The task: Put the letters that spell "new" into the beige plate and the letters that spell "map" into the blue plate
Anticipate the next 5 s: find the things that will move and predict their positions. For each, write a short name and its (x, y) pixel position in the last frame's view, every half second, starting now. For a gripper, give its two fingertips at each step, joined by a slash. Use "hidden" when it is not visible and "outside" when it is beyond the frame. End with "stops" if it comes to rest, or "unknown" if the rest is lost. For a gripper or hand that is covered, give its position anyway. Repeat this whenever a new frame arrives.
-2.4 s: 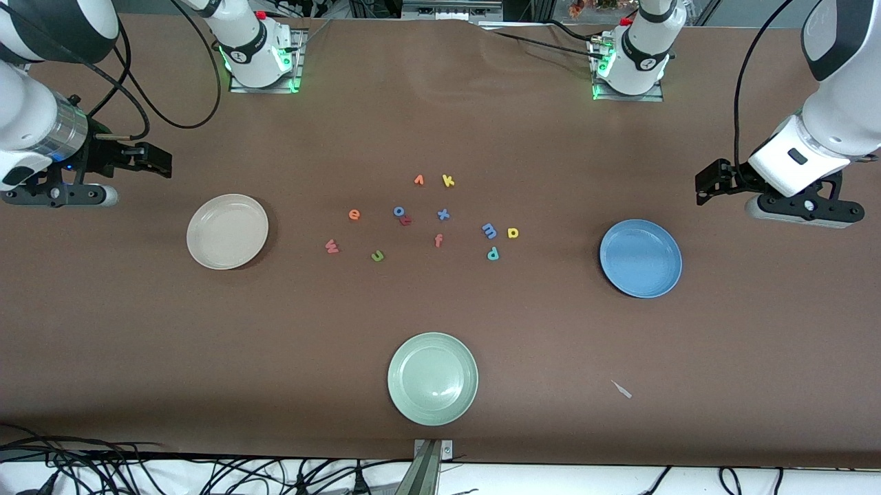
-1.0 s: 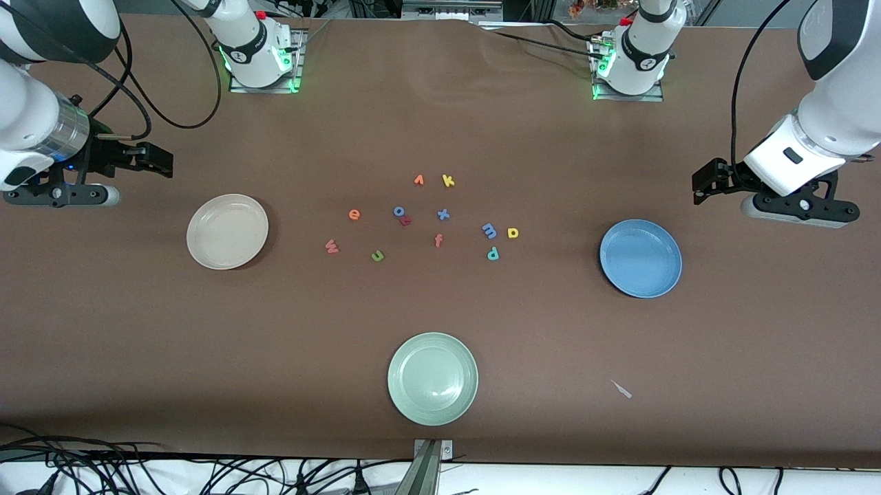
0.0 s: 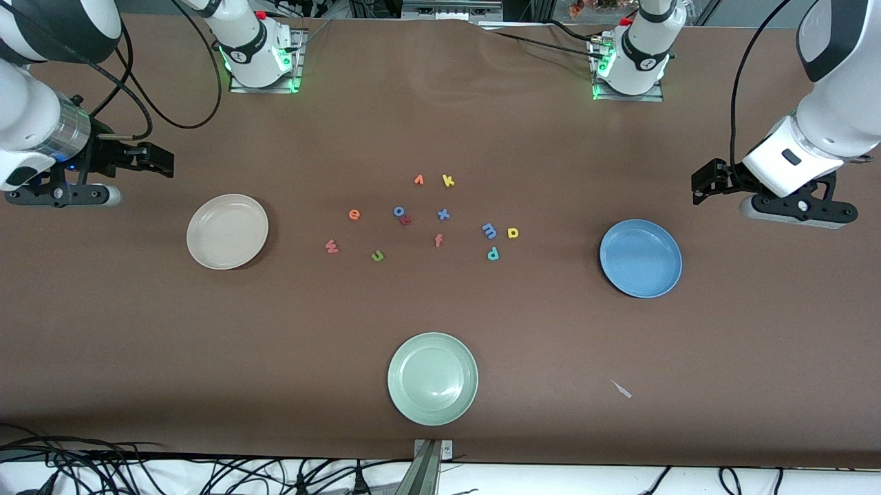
robot's left gripper: (695, 199)/(748, 205) (685, 205)/(736, 211) (634, 224)/(675, 230) (588, 230)/(625, 238) (539, 235)/(575, 240) (502, 232)/(536, 234) (502, 234)/(534, 237) (501, 232)/(529, 235) (505, 232)/(520, 233) (506, 231)/(517, 232) (541, 233)/(553, 233)
robot's right gripper: (117, 173)/(170, 173) (118, 173)/(170, 173) (120, 173)/(172, 173) (173, 179)/(222, 173) (240, 207)/(285, 198) (279, 227)/(319, 218) (301, 236)/(337, 225) (309, 244)/(343, 231) (312, 245)/(344, 232) (318, 246)/(344, 235) (320, 249)/(343, 239)

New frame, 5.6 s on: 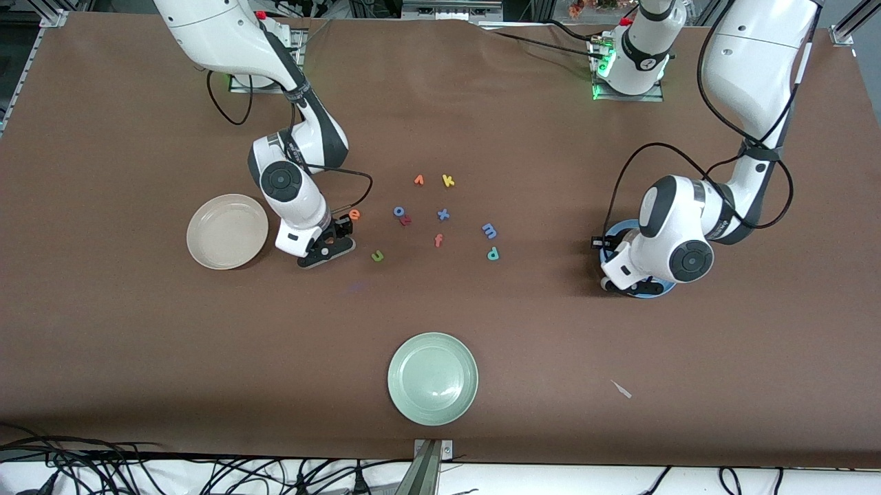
robot's left gripper: (596, 238)/(608, 239) (618, 240)/(633, 242) (581, 235)/(617, 237) (513, 229)/(548, 224) (473, 241)/(505, 229) (471, 241)/(500, 225) (477, 239)/(492, 230) (490, 239)/(499, 234) (548, 236)/(558, 232) (614, 244)/(624, 243) (618, 246)/(640, 244)
robot's right gripper: (321, 249)/(342, 240) (323, 250)/(342, 242) (330, 249)/(340, 246) (320, 246)/(330, 243) (278, 227)/(288, 225) (243, 226)/(255, 224) (225, 228)/(257, 224) (264, 225)/(299, 225) (314, 230)/(348, 238) (349, 235)/(381, 247) (359, 245)/(390, 257)

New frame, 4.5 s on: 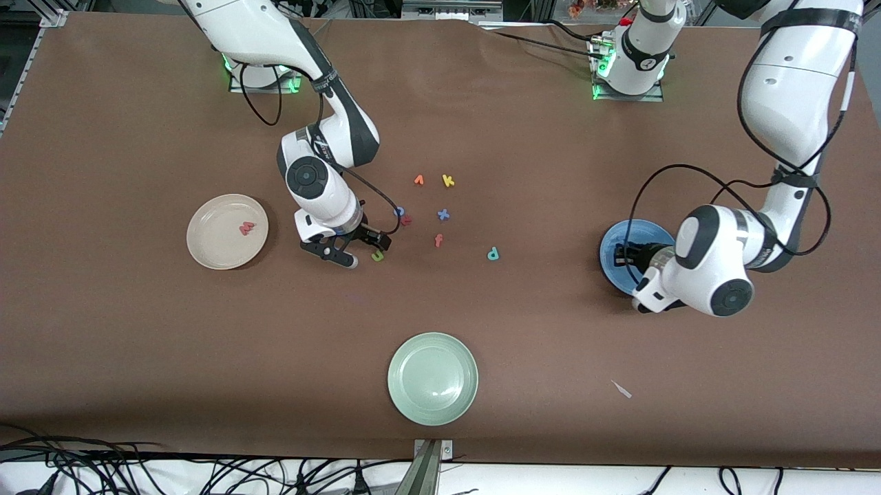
green letter n: (377, 256) (377, 256) (377, 256) (377, 256) (377, 256) (377, 256) (377, 255) (372, 251) (332, 234) (285, 215) (252, 213)
robot's left gripper: (616, 245)/(626, 243) (617, 246)/(641, 244) (581, 240)/(616, 239) (509, 241)/(544, 240) (480, 248)/(508, 247) (480, 250)/(501, 251) (490, 251)/(494, 252) (490, 251)/(494, 252) (497, 248)/(501, 248) (517, 246)/(521, 246) (566, 246)/(570, 247)
robot's right gripper: (350, 235)/(381, 247) (359, 245)/(390, 258) (361, 248)/(391, 260) (367, 249)/(388, 257) (371, 251)/(386, 257) (374, 251)/(383, 255) (376, 251)/(384, 254) (369, 243)/(378, 246) (327, 228)/(337, 229) (281, 210)/(291, 209) (244, 214)/(254, 212)

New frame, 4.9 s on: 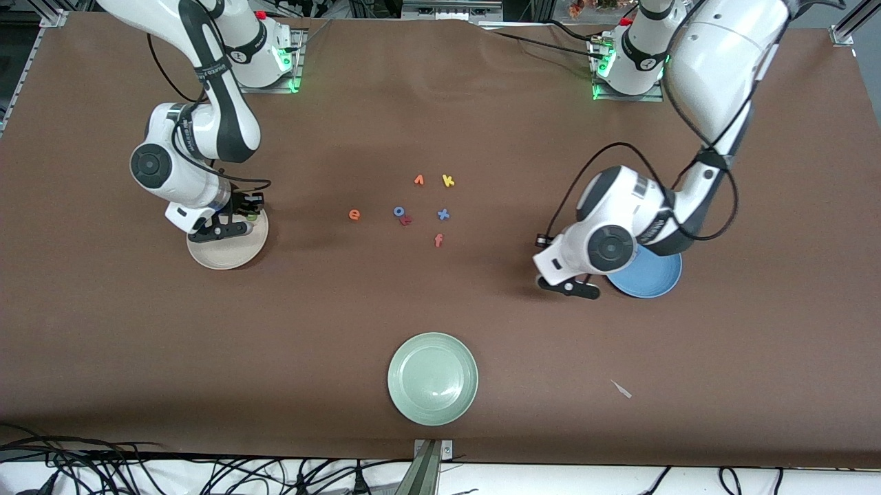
robot's left gripper: (553, 244)/(557, 245) (608, 257)/(613, 258) (631, 259)/(636, 261) (620, 259)/(635, 263) (612, 256)/(647, 267) (623, 258)/(661, 269) (653, 246)/(699, 257) (690, 218)/(747, 229) (692, 219)/(749, 230) (705, 225)/(758, 232) (701, 225)/(754, 230)
robot's right gripper: (247, 213)/(257, 211) (230, 217)/(256, 212) (269, 208)/(304, 208) (309, 202)/(343, 209) (335, 206)/(366, 215) (341, 208)/(369, 216) (347, 212)/(365, 217) (350, 214)/(363, 217) (352, 215)/(361, 217) (343, 216)/(353, 219) (292, 212)/(303, 213)

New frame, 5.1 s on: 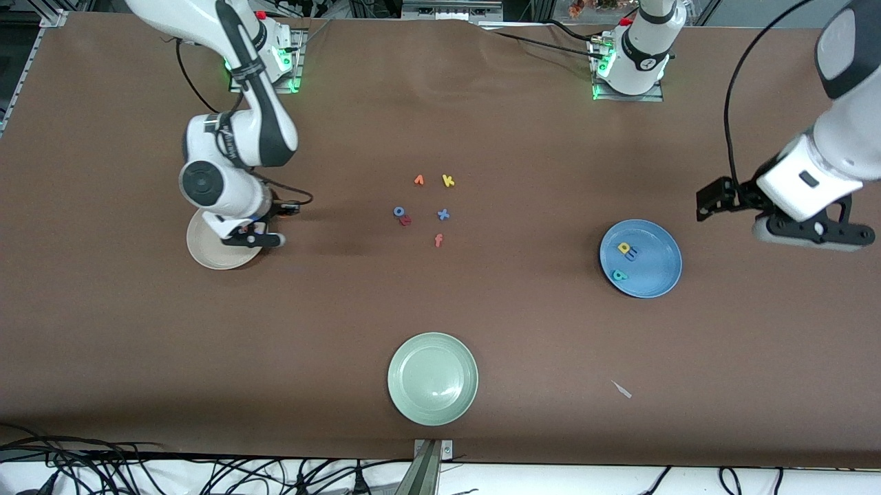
robot's left gripper: (700, 216)/(753, 222) (699, 183)/(754, 188) (709, 185)/(763, 189) (700, 183)/(754, 188) stops
robot's right gripper: (279, 212)/(290, 212) (229, 218)/(241, 217) (218, 218)/(253, 214) (232, 205)/(271, 202) (233, 200)/(275, 195) (164, 177)/(213, 170) (111, 159)/(163, 154) (112, 168)/(162, 167) (107, 169)/(157, 168) (97, 170)/(150, 169) (98, 172)/(151, 170)

